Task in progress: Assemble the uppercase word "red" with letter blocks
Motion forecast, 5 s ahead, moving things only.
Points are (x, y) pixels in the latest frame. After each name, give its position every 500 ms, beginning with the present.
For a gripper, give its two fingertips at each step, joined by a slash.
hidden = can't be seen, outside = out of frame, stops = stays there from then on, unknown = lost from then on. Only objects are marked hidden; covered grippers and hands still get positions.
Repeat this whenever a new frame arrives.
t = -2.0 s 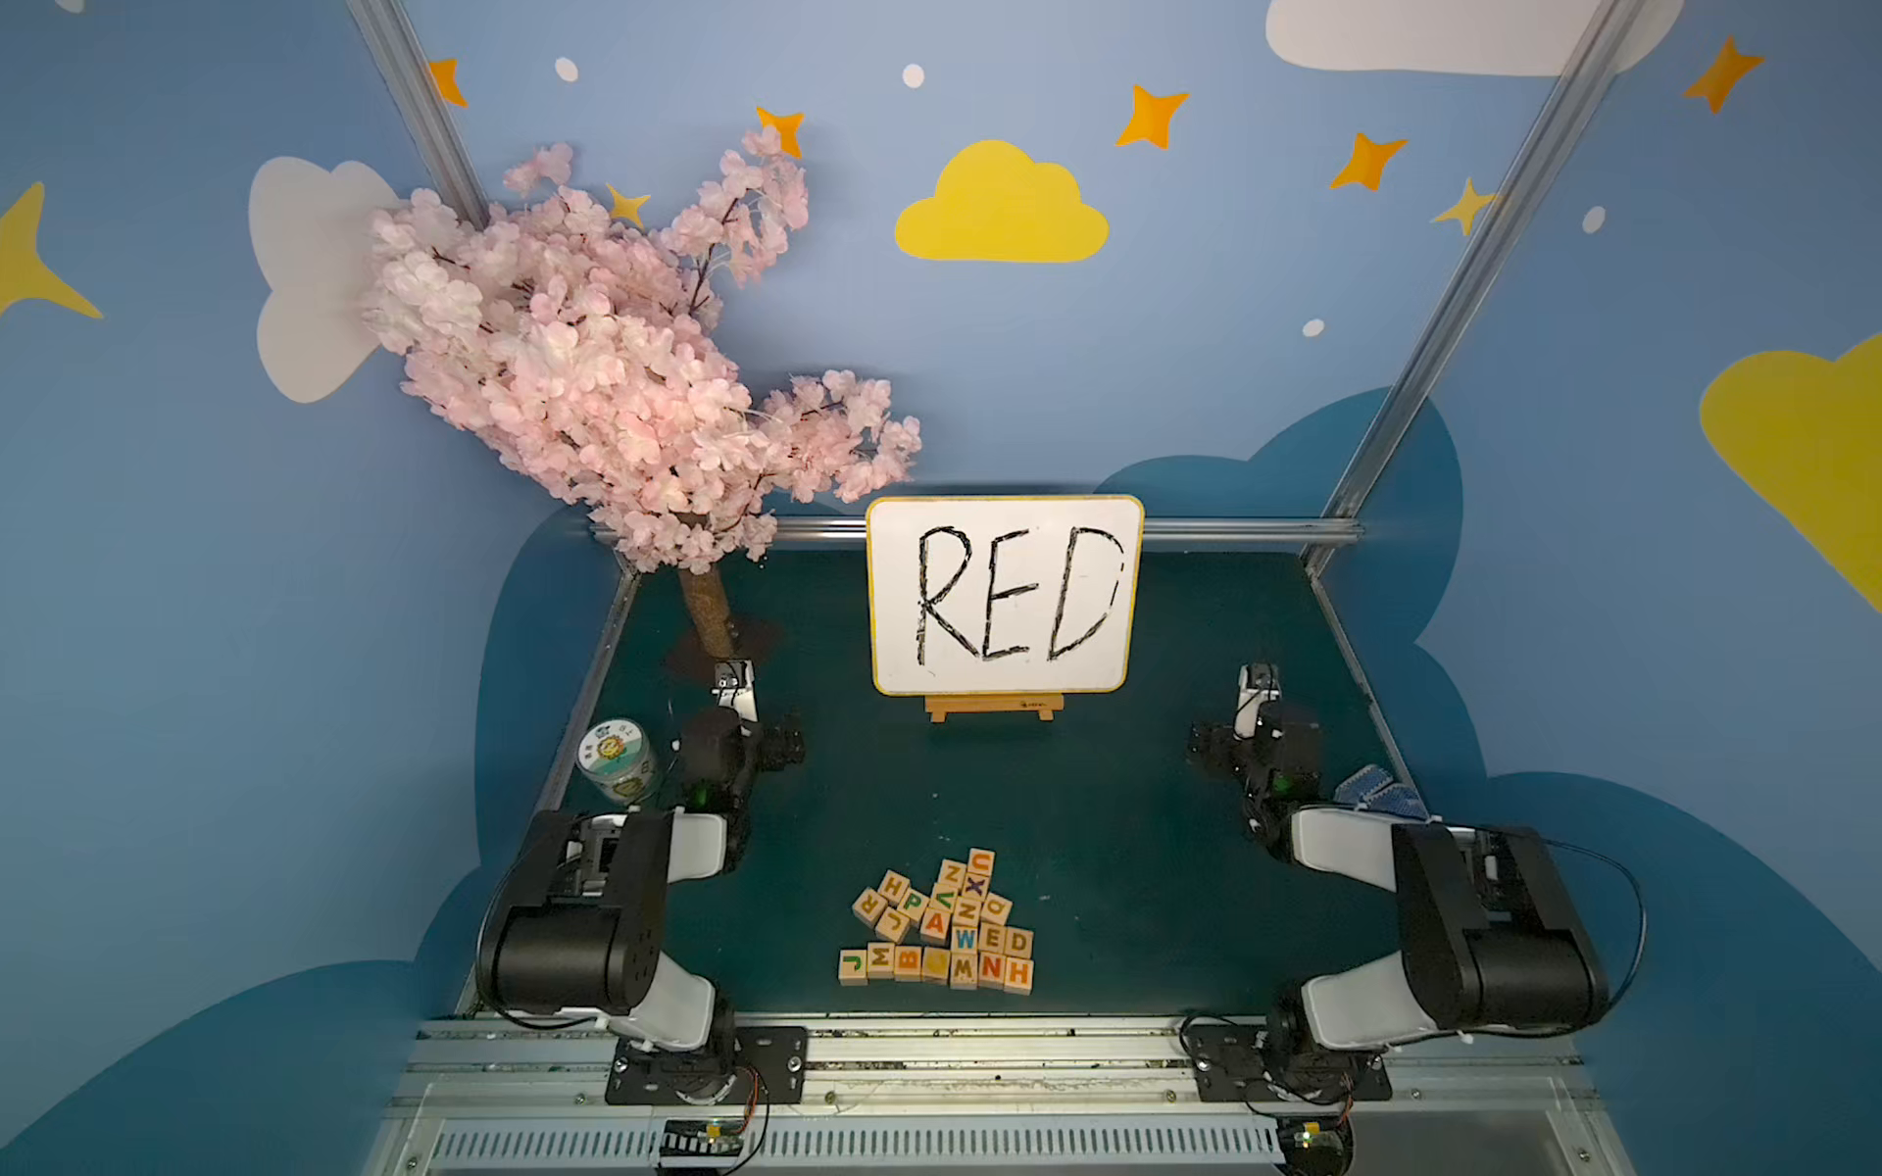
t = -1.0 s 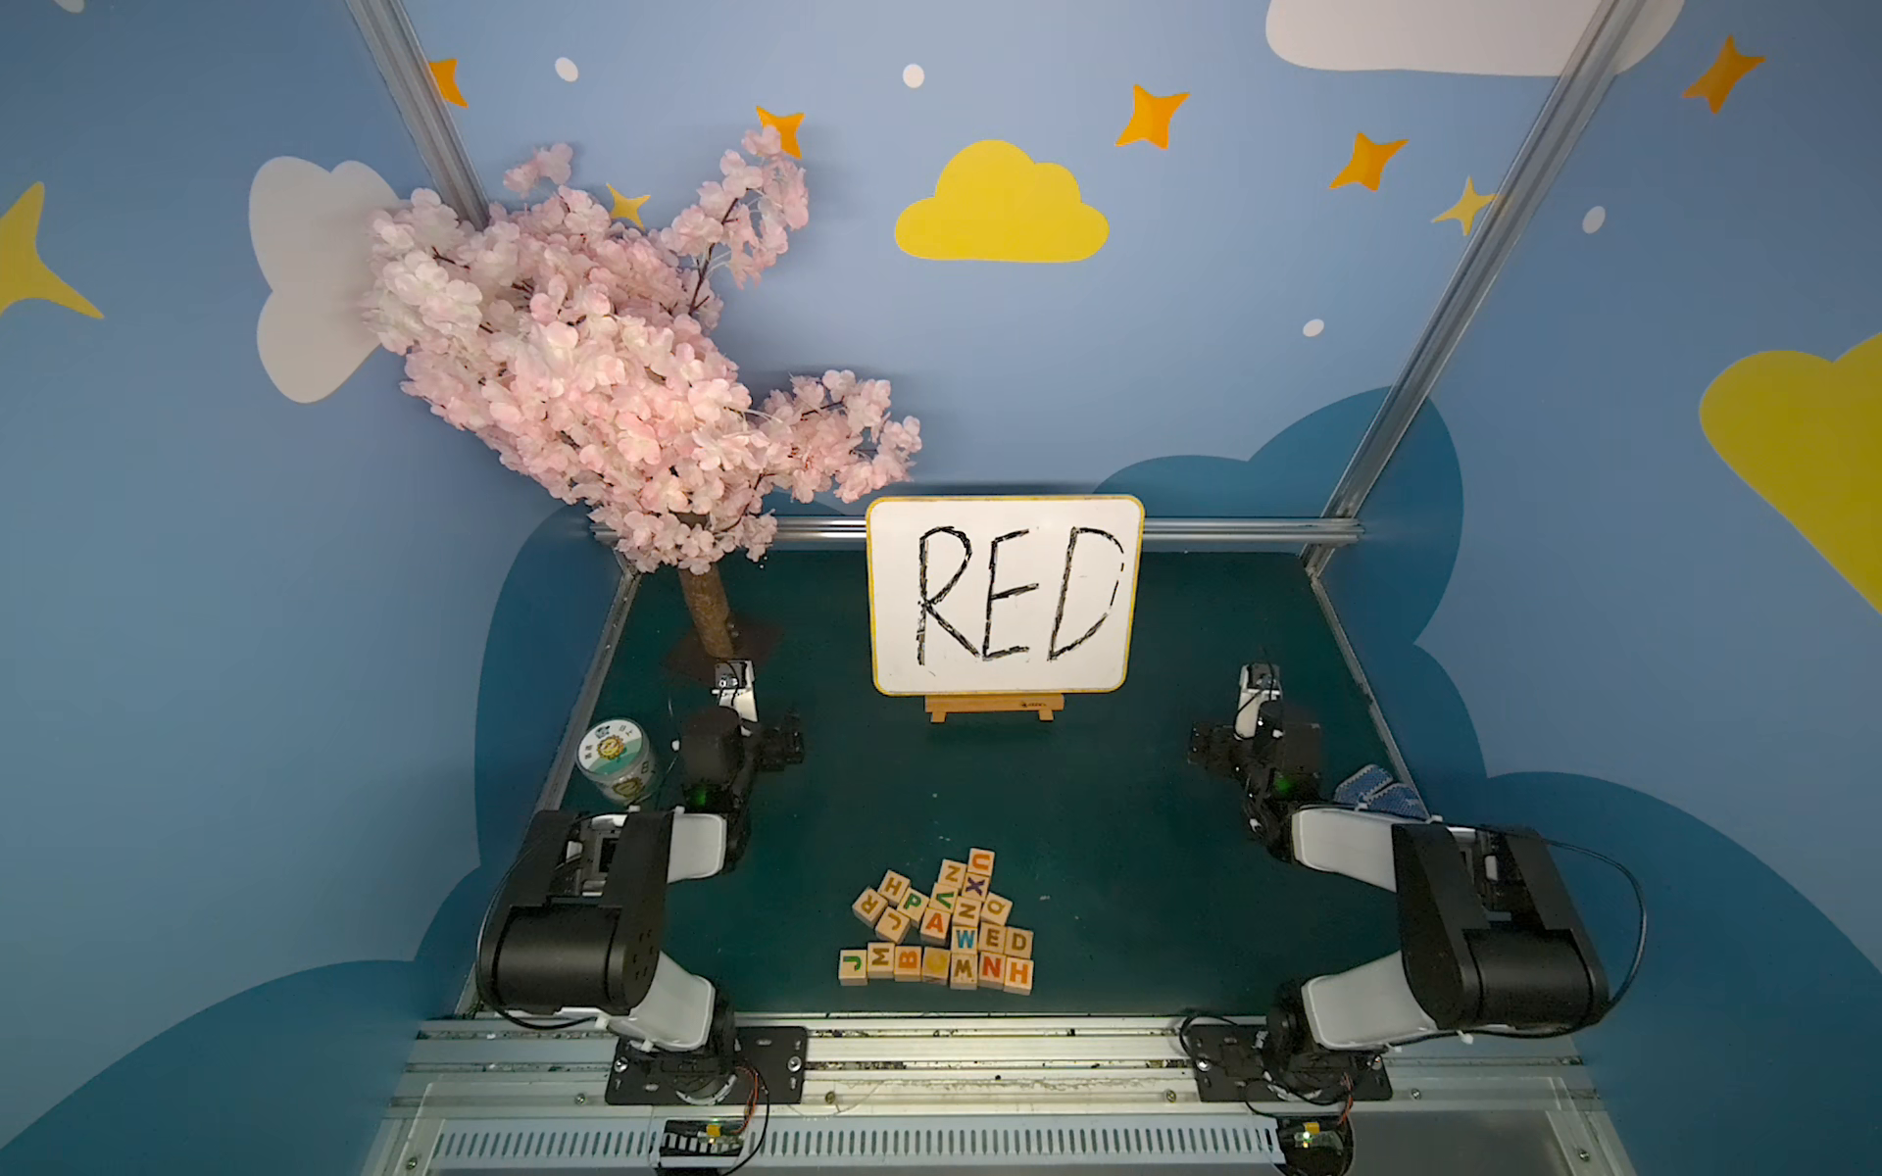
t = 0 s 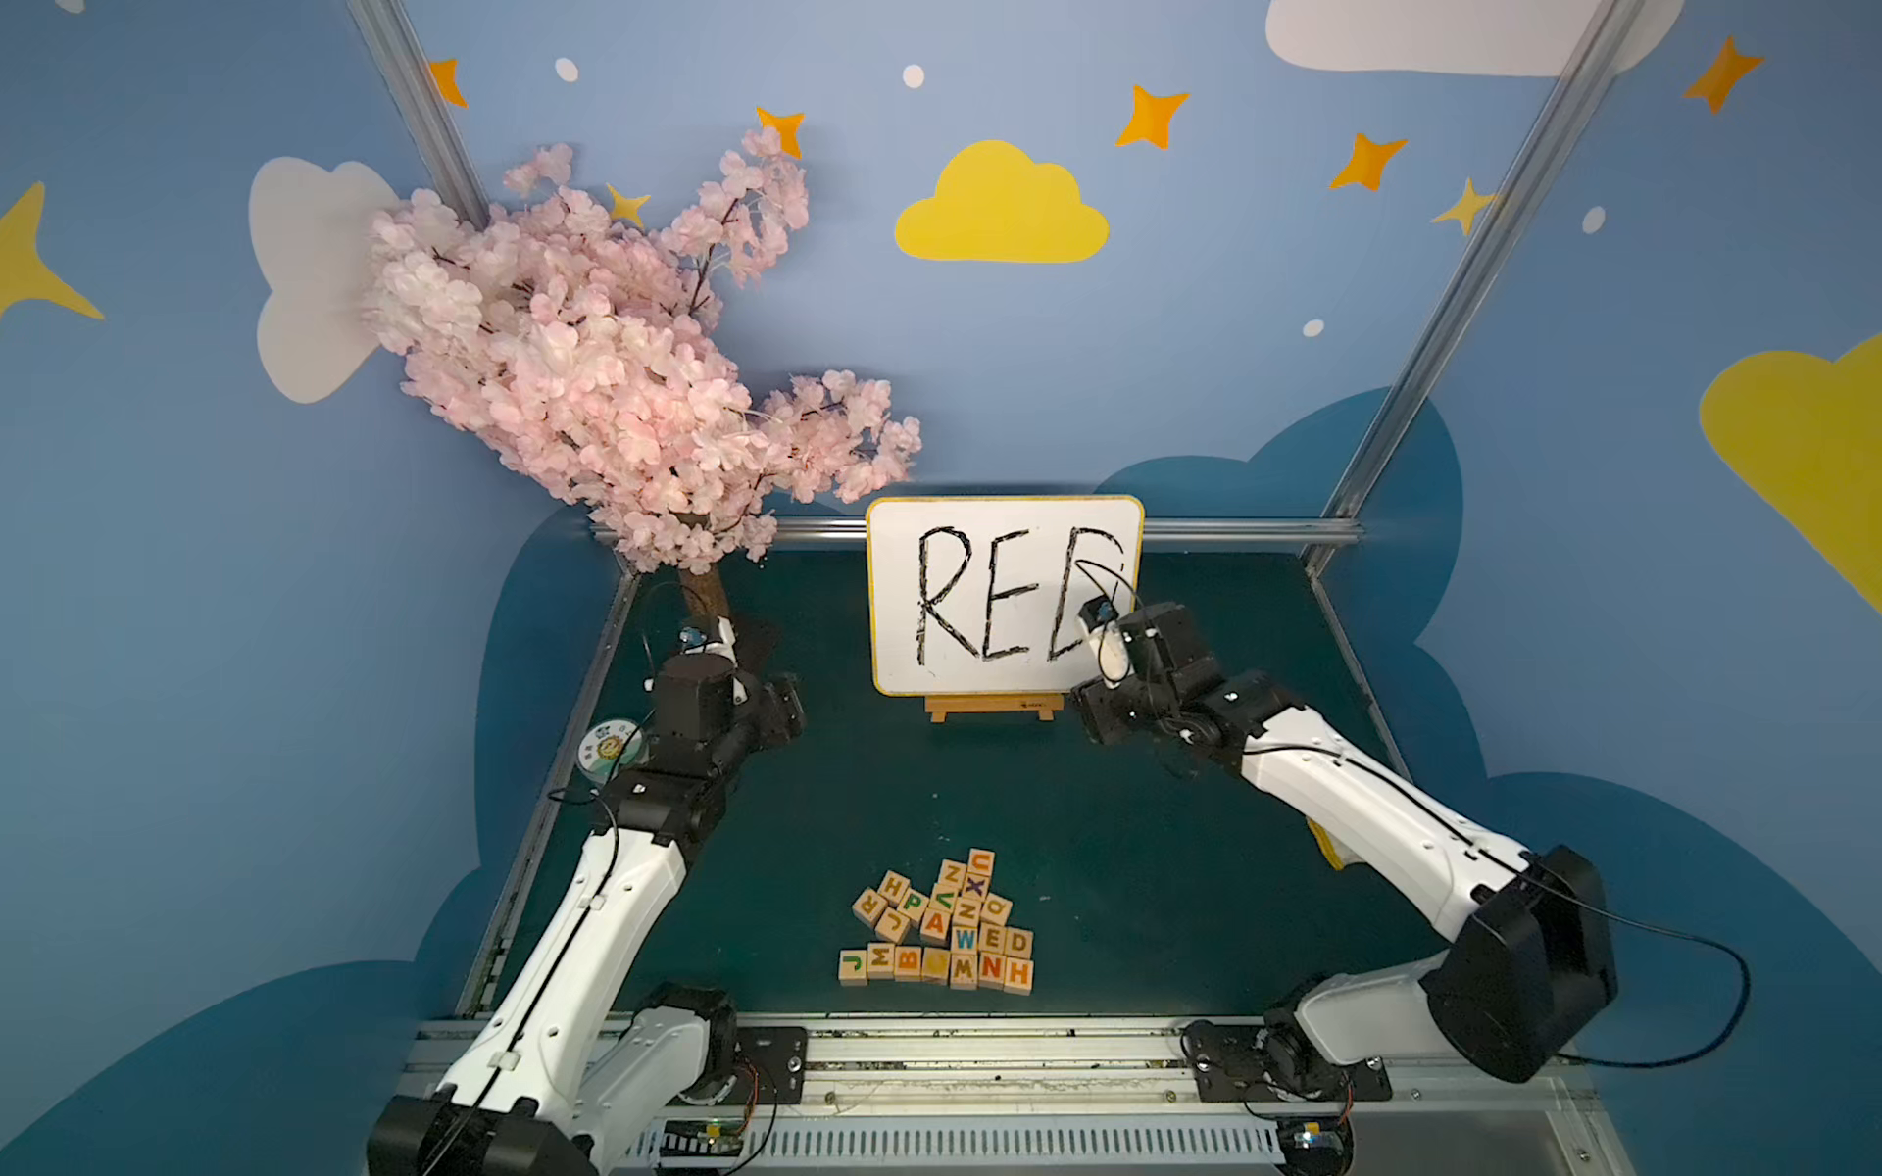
wooden letter R block: (870, 906) (870, 906) (870, 906) (870, 906) (870, 906) (870, 906) hidden hidden hidden hidden (926, 773)
left gripper: (800, 723)/(791, 691) (842, 780)/(833, 745) (840, 789)/(832, 751) (816, 779)/(802, 741) (790, 766)/(769, 728) (759, 759)/(738, 724) (748, 761)/(725, 726) (740, 761)/(719, 726) (739, 761)/(717, 726) (746, 759)/(723, 724) (757, 755)/(736, 719)
right gripper: (1094, 738)/(1076, 706) (1060, 851)/(1030, 821) (1032, 887)/(999, 858) (989, 883)/(956, 857) (928, 900)/(892, 876) (893, 914)/(857, 890) (876, 923)/(841, 897) (874, 921)/(843, 897) (876, 919)/(851, 897) (890, 885)/(866, 869) (924, 803)/(899, 801)

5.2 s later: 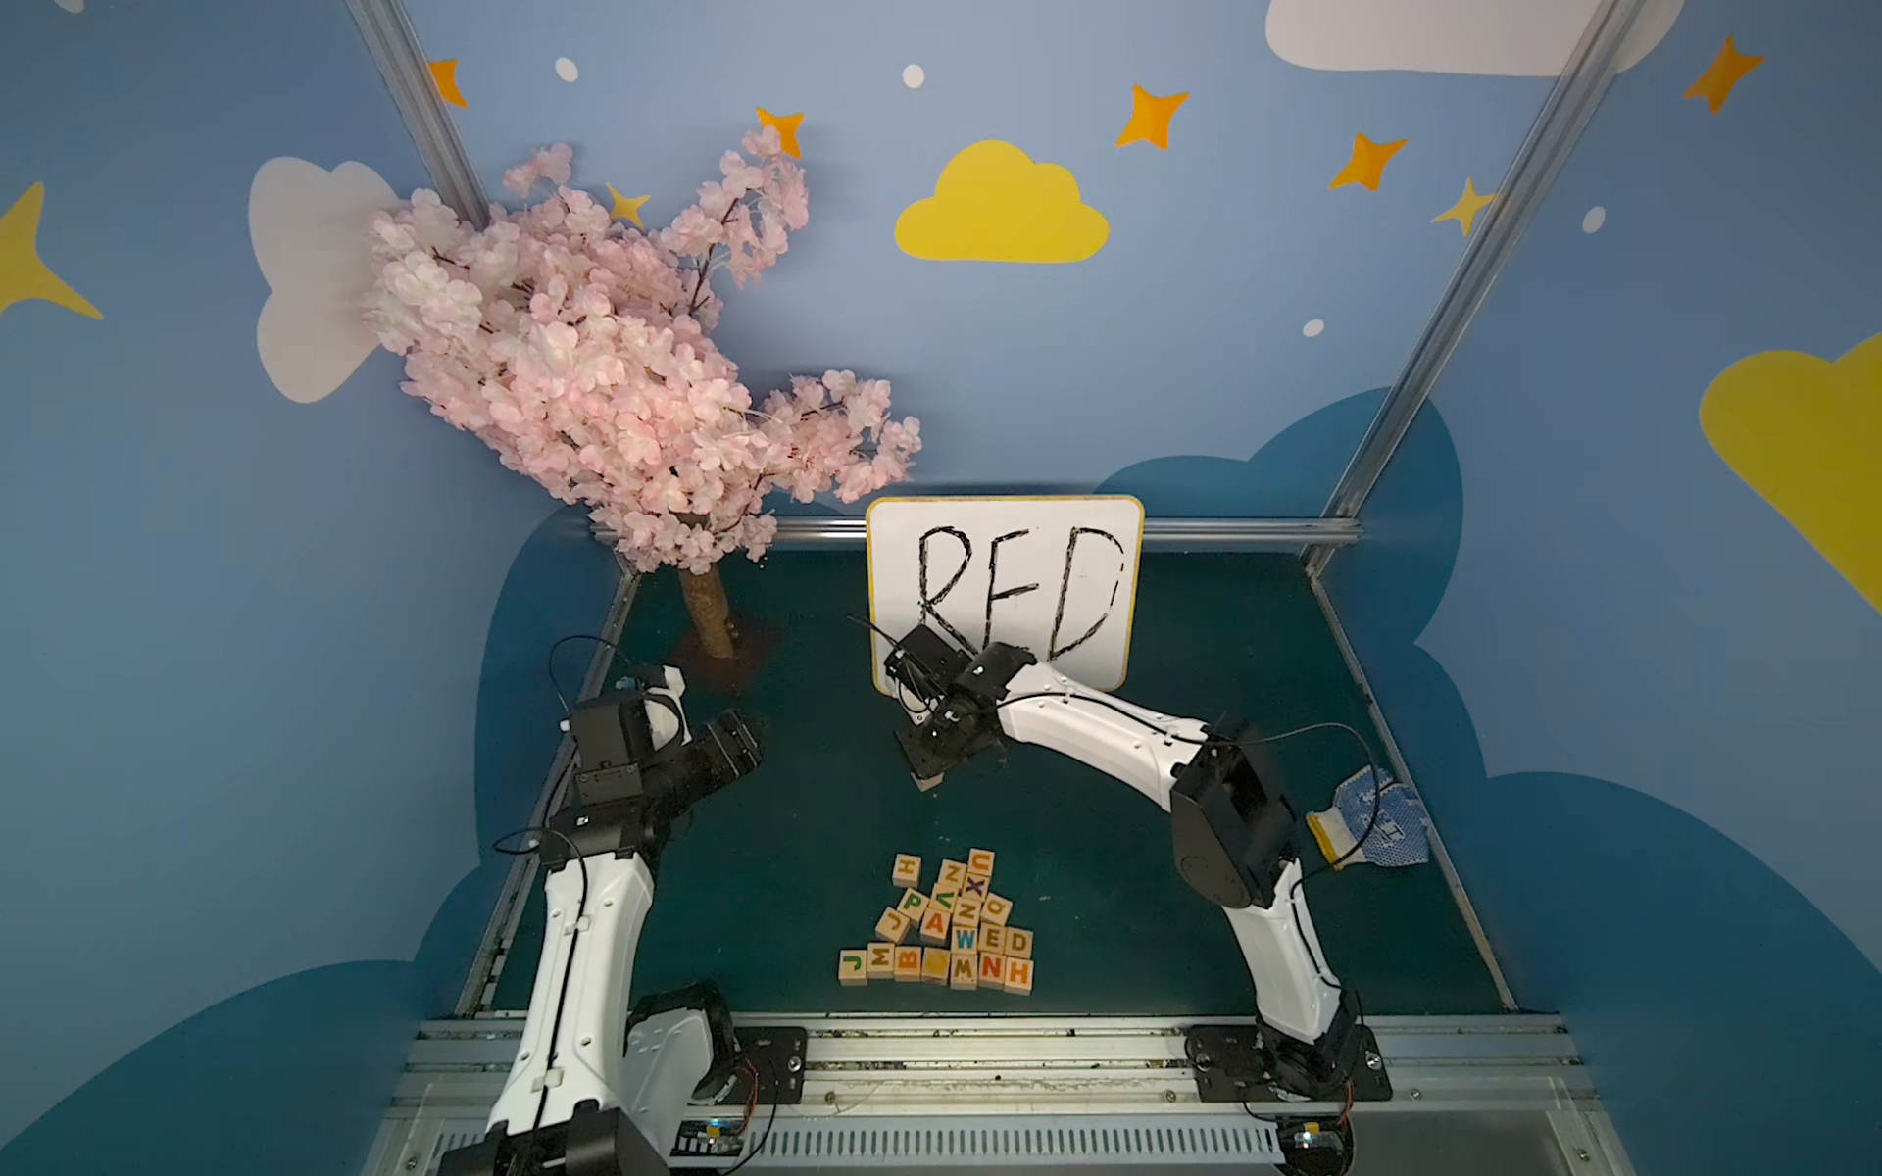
left gripper: (762, 753)/(741, 717) (813, 779)/(802, 738) (830, 774)/(825, 733) (832, 760)/(829, 719) (833, 785)/(827, 745) (834, 809)/(825, 770) (835, 823)/(823, 785) stops

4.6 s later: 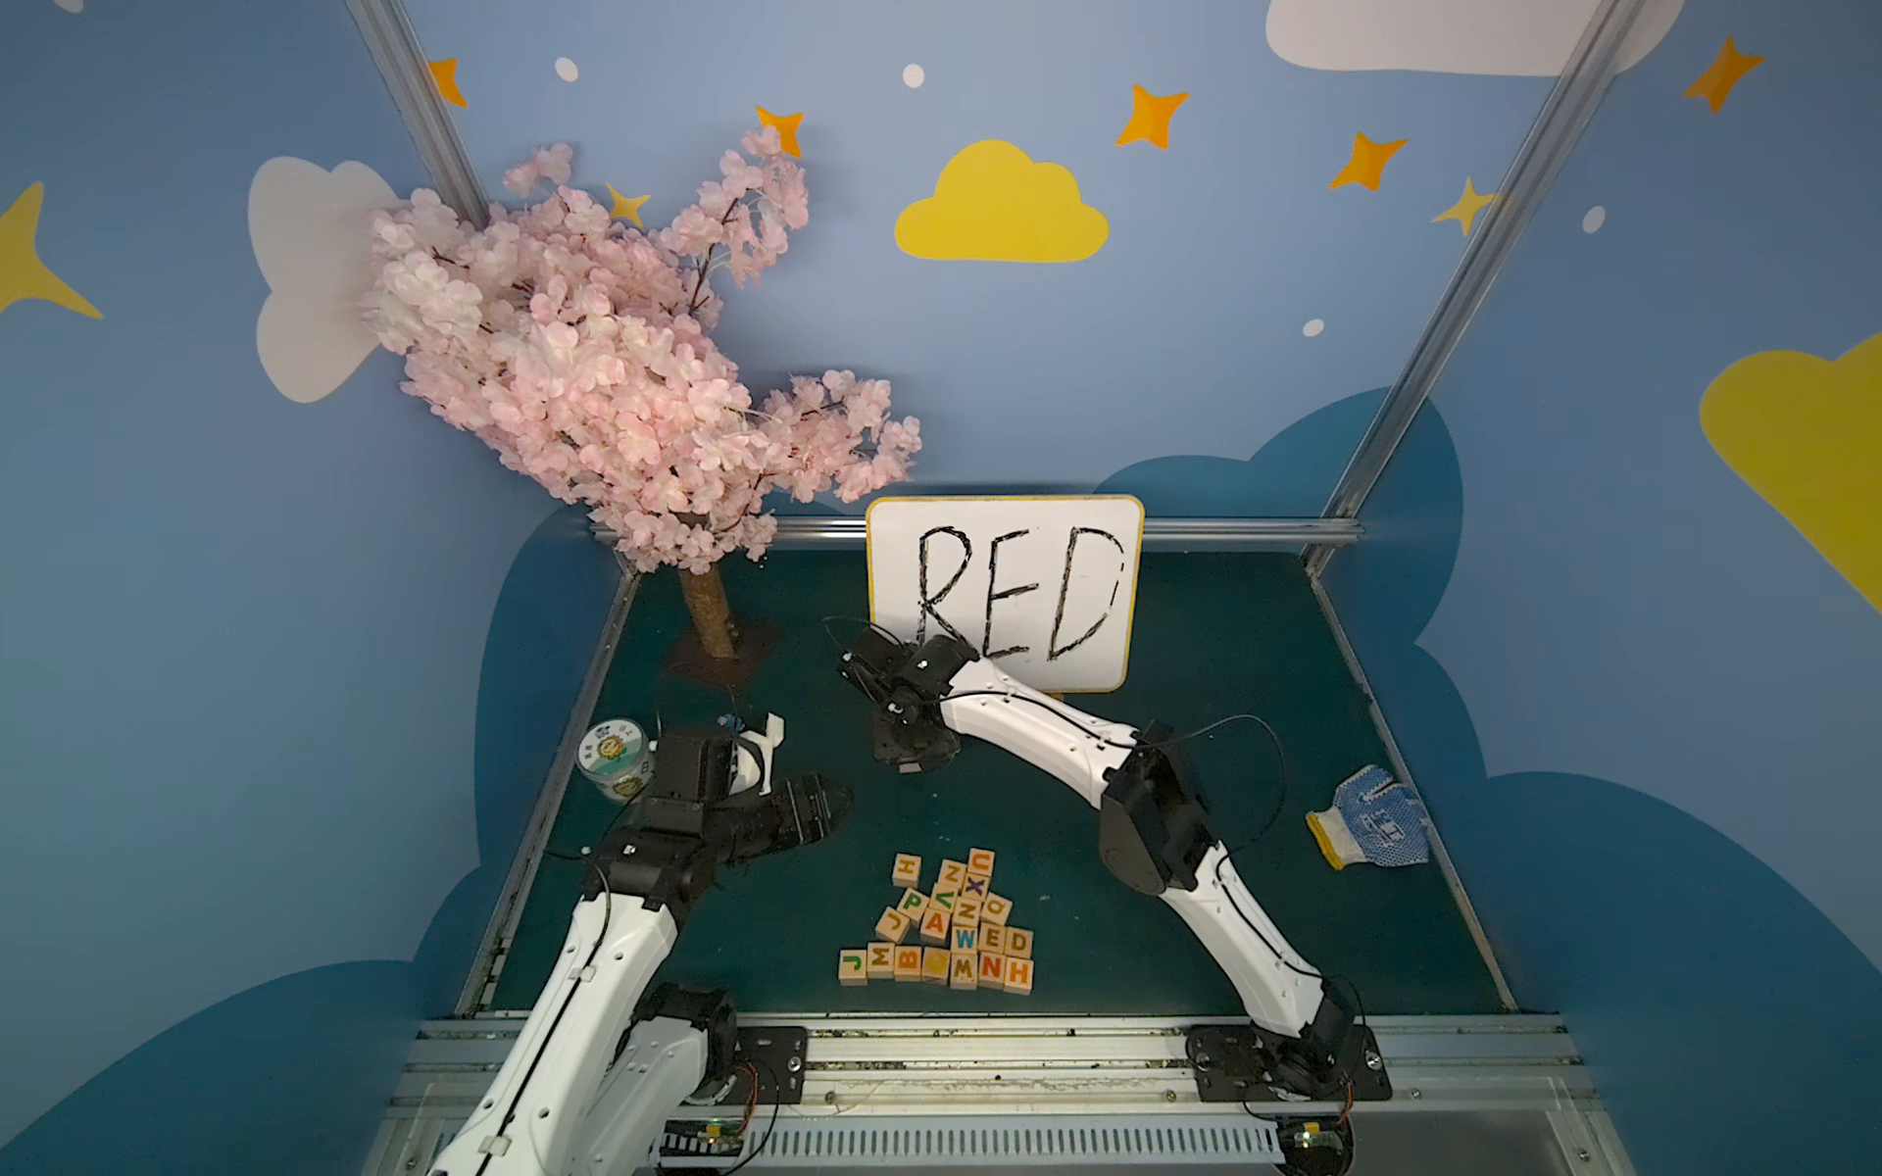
left gripper: (832, 826)/(823, 788) (832, 826)/(823, 788) (832, 826)/(823, 788) (832, 826)/(823, 788) (830, 824)/(820, 786) (826, 813)/(816, 773) (836, 791)/(830, 750) stops
right gripper: (923, 761)/(894, 761) (922, 765)/(892, 766) (920, 767)/(891, 770) (924, 765)/(887, 766) (925, 761)/(882, 761) (967, 769)/(927, 769) (1006, 863)/(969, 848) (1012, 935)/(976, 913) (1009, 953)/(974, 932) stops

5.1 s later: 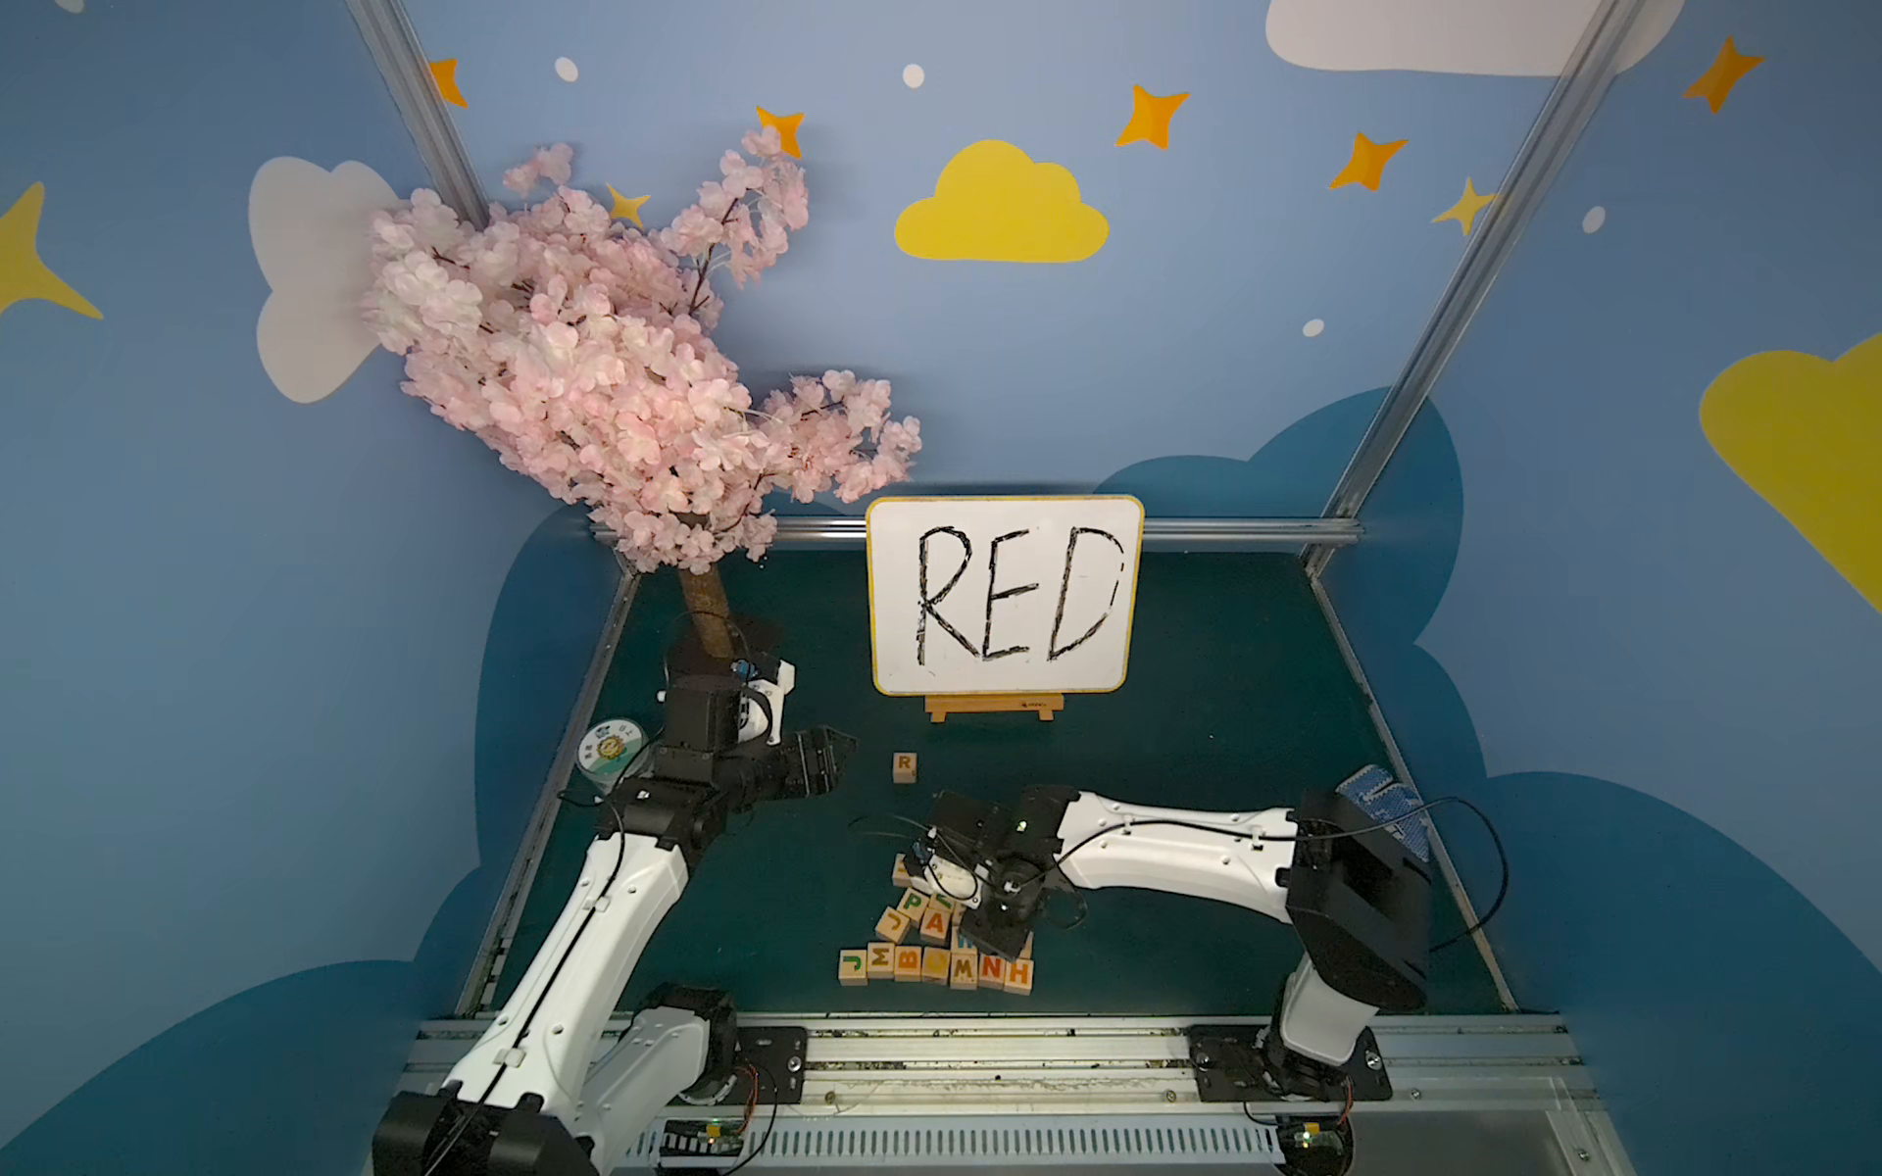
right gripper: (1006, 950)/(976, 932) (1006, 950)/(976, 932) (1003, 945)/(976, 927) (1008, 941)/(981, 924) (1014, 936)/(987, 918) (1025, 866)/(998, 853) (1012, 805)/(985, 794) (995, 784)/(968, 775) (989, 782)/(962, 773) (988, 776)/(959, 767) (1003, 761)/(965, 747)

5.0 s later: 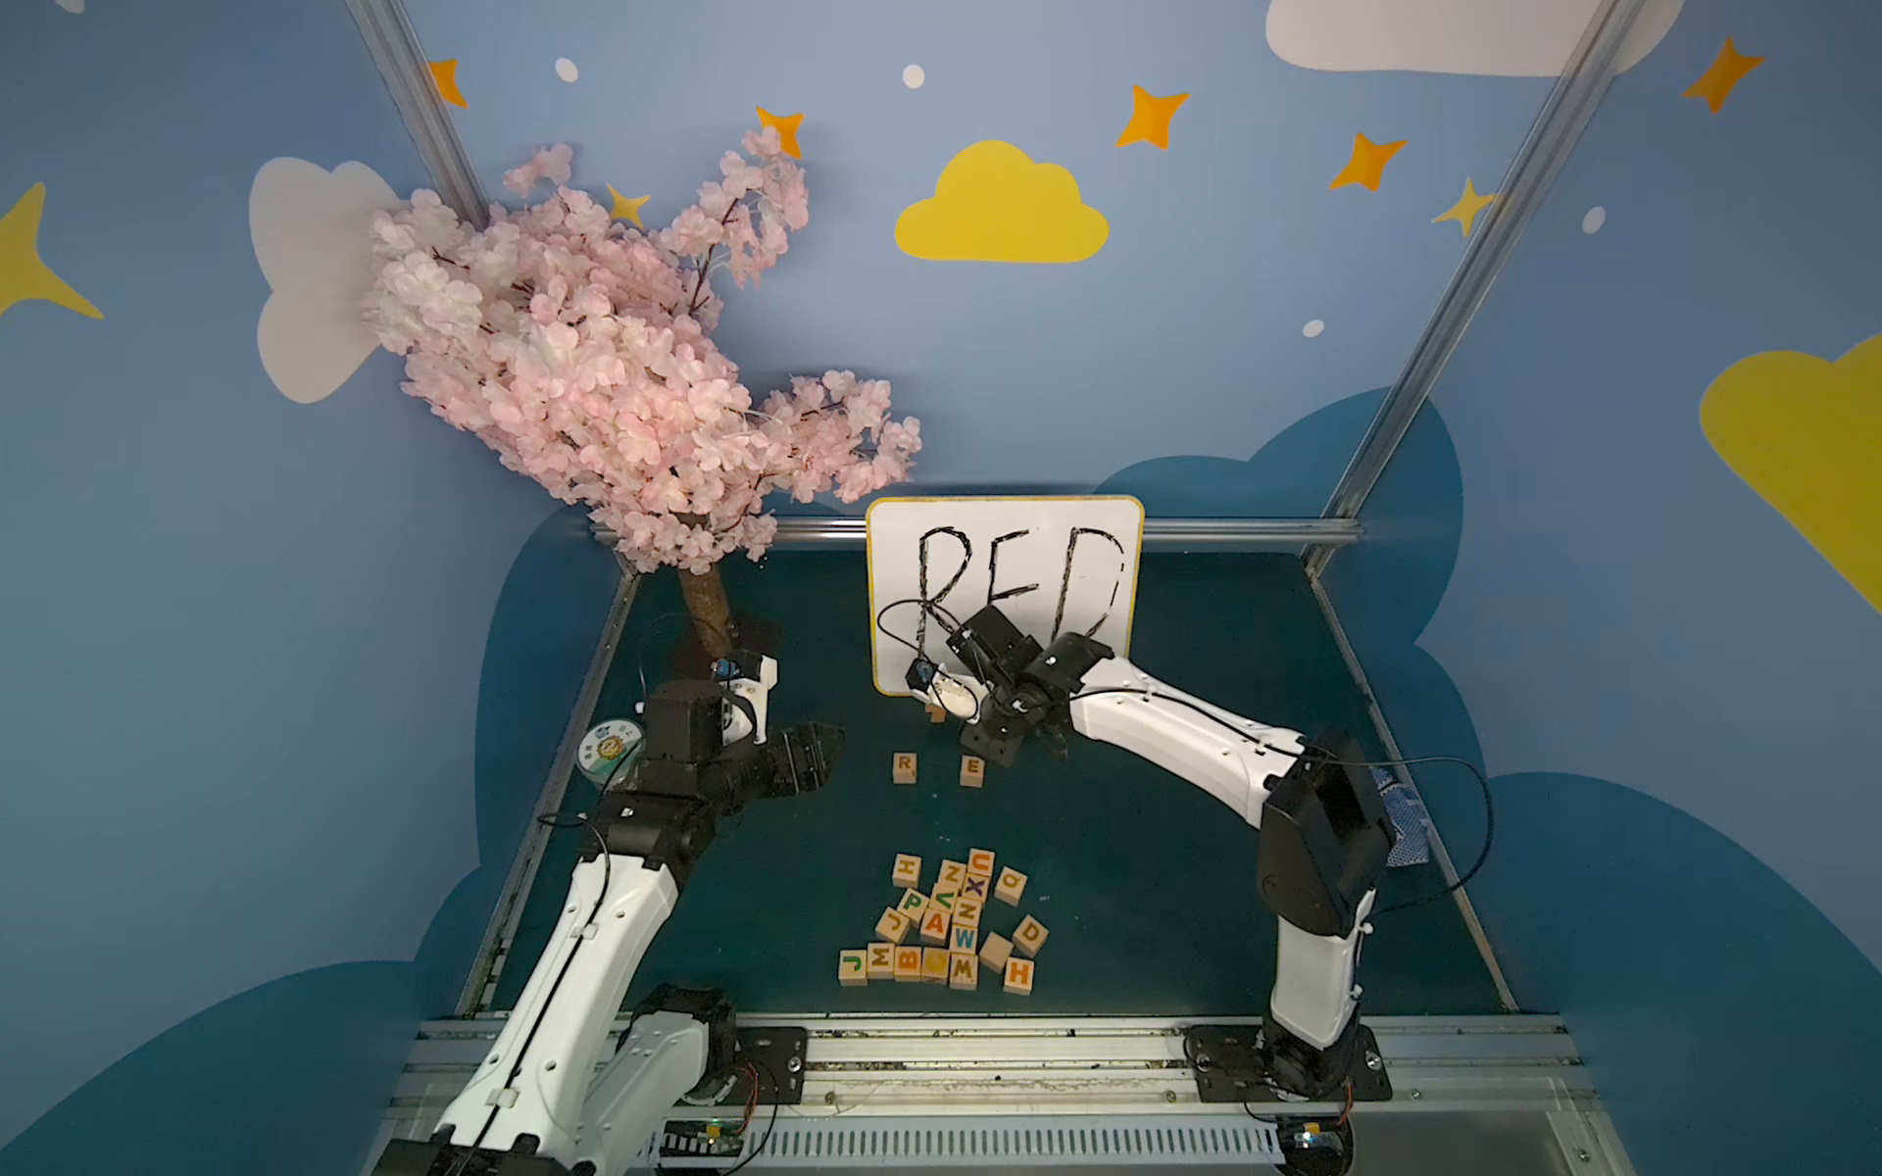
right gripper: (1003, 761)/(965, 747) (988, 779)/(947, 774) (992, 768)/(951, 765) (989, 769)/(953, 769) (985, 769)/(953, 769) (982, 767)/(953, 767) (984, 767)/(955, 767) (992, 767)/(962, 767) (998, 767)/(967, 767) (1013, 772)/(976, 772) (1029, 820)/(990, 809)

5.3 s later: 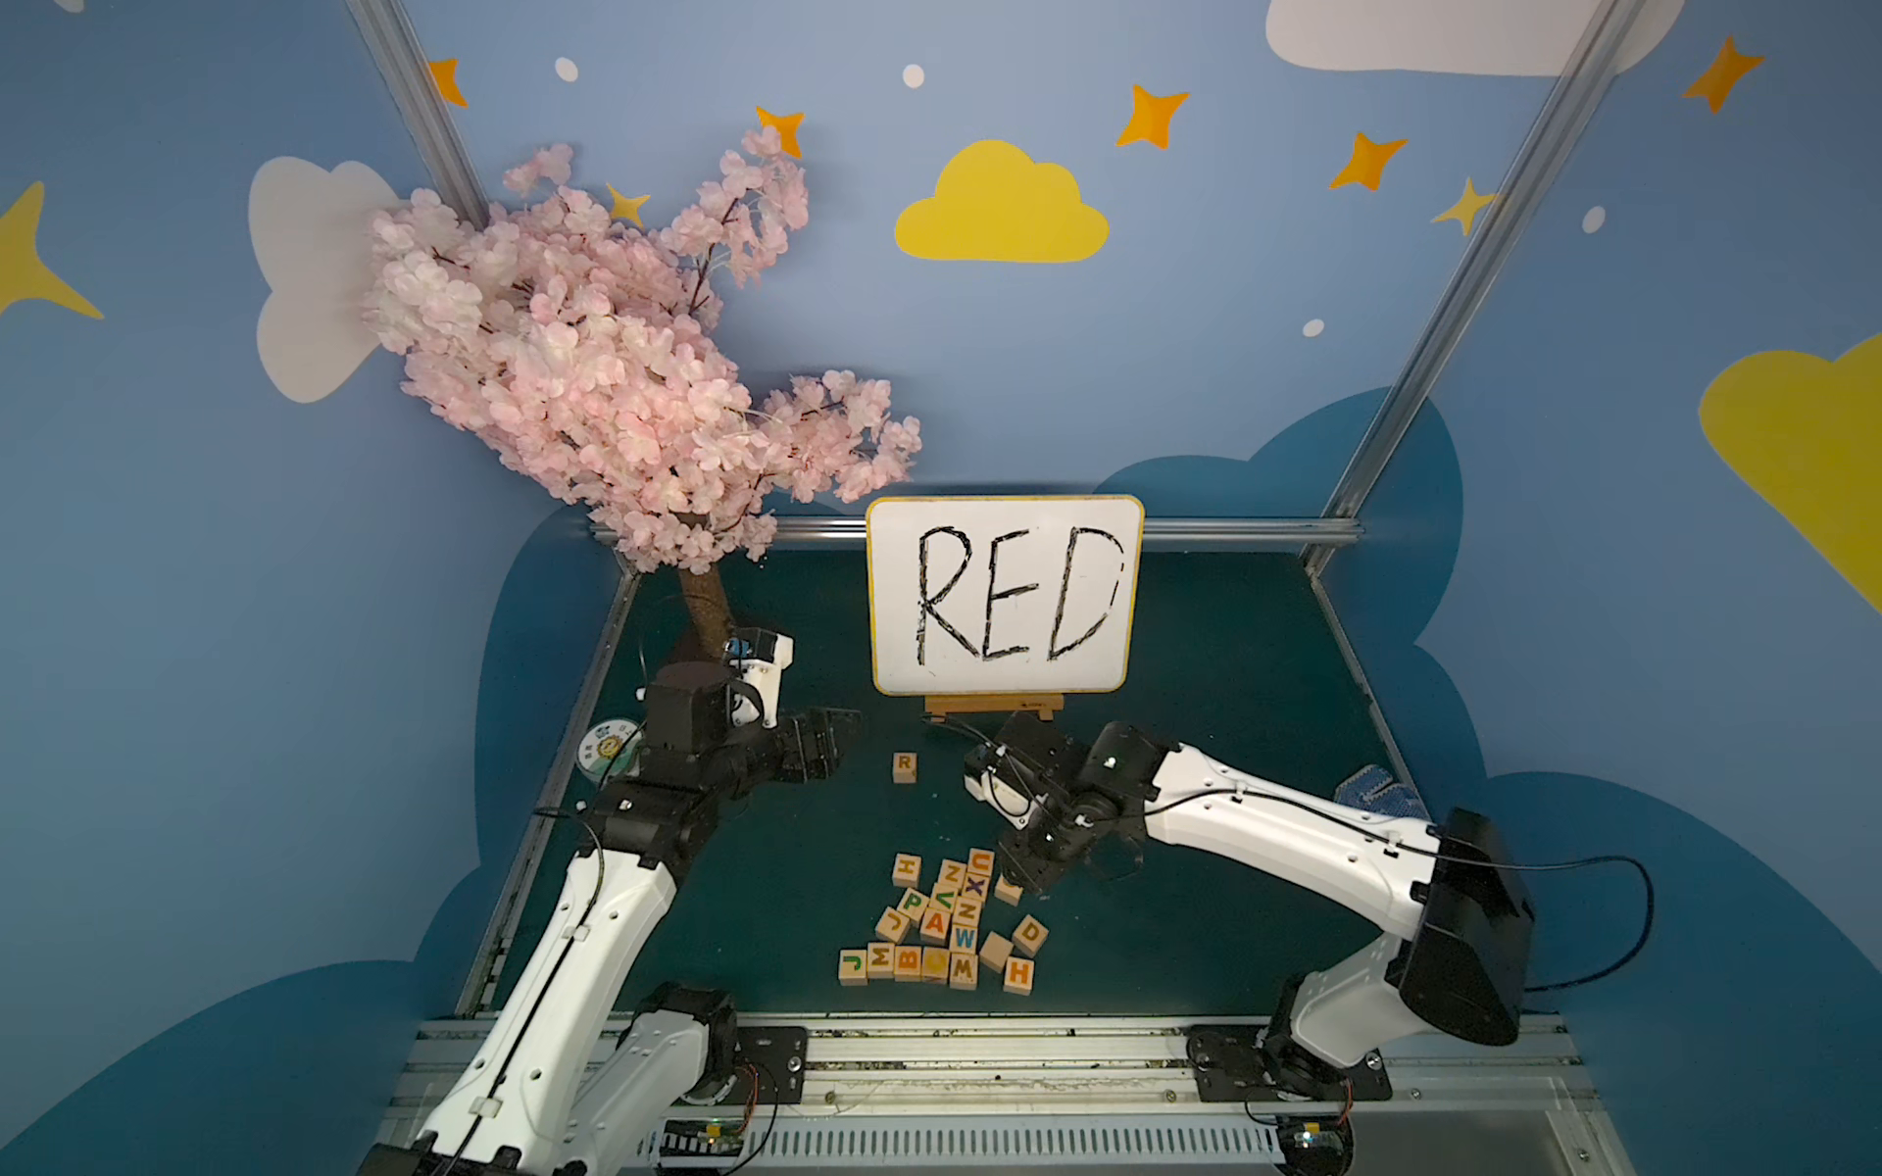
wooden letter D block: (1029, 935) hidden hidden hidden hidden hidden hidden hidden hidden hidden (1062, 811)
left gripper: (841, 764)/(838, 723) (856, 770)/(855, 727) (860, 803)/(860, 758) (858, 842)/(860, 795) (862, 847)/(865, 800) (862, 846)/(865, 799) (865, 831)/(869, 785) (876, 804)/(882, 761) stops
right gripper: (1038, 885)/(1003, 858) (1042, 927)/(1007, 901) (1044, 951)/(1009, 925) (1044, 951)/(1013, 926) (1041, 947)/(1016, 925) (1046, 934)/(1023, 914) (1067, 899)/(1043, 878) (1075, 846)/(1052, 825) (1071, 826)/(1048, 805) (1079, 805)/(1049, 796) (1085, 791)/(1050, 791)

